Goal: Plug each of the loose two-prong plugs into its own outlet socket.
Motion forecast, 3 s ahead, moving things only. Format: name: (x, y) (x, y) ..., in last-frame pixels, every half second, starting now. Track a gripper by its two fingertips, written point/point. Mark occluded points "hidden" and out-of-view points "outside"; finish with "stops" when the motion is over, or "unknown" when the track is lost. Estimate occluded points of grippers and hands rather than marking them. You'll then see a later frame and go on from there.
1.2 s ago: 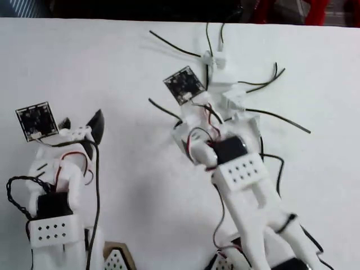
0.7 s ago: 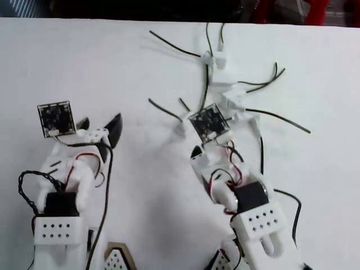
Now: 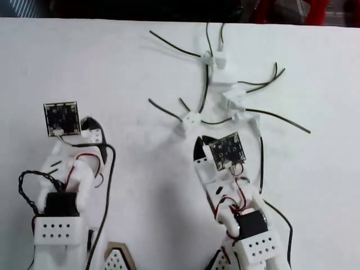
left gripper: (87, 117)/(90, 117) (82, 115)/(85, 115) (100, 125)/(103, 125) (112, 150)/(115, 150) (108, 183)/(111, 184) (103, 190)/(106, 191) (103, 190)/(106, 191)
right gripper: (199, 136)/(202, 136) (202, 130)/(205, 130) (209, 135)/(212, 135) (214, 157)/(218, 156) (216, 186)/(219, 184) (217, 189)/(220, 188) (217, 189)/(220, 188)

